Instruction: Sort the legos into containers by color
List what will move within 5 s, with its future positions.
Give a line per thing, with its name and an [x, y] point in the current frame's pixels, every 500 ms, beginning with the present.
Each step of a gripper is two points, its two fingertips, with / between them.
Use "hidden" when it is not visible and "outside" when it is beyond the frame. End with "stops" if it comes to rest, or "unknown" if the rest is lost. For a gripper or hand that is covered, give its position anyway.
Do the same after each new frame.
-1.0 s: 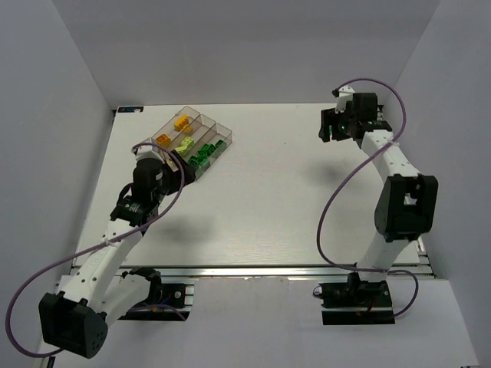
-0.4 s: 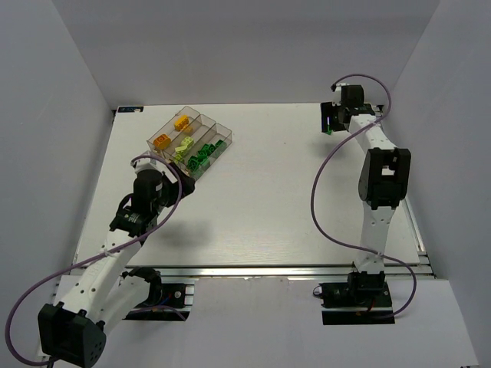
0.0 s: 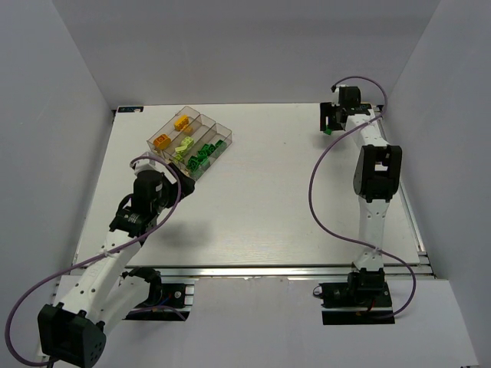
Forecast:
small green lego brick: [328, 131] [328, 131] hidden hidden hidden [253, 123] [221, 139] [205, 147] stops
robot's left gripper: [173, 192]/[192, 181] [173, 195]/[192, 183] [174, 196]/[194, 184] [175, 196]/[194, 184] [173, 195]/[193, 182] [168, 194]/[187, 181] [162, 196]/[182, 183] [161, 198]/[181, 185] [167, 191]/[186, 180] [185, 168]/[204, 160] [189, 166]/[208, 159]
robot's right gripper: [323, 128]/[341, 127] [319, 127]/[336, 127] [321, 129]/[336, 130] [323, 129]/[333, 129] [310, 128]/[317, 127] [238, 133]/[242, 128] [205, 145]/[209, 139] [200, 144]/[212, 130] [228, 124]/[244, 111] [306, 130]/[328, 123] [323, 150]/[348, 145]

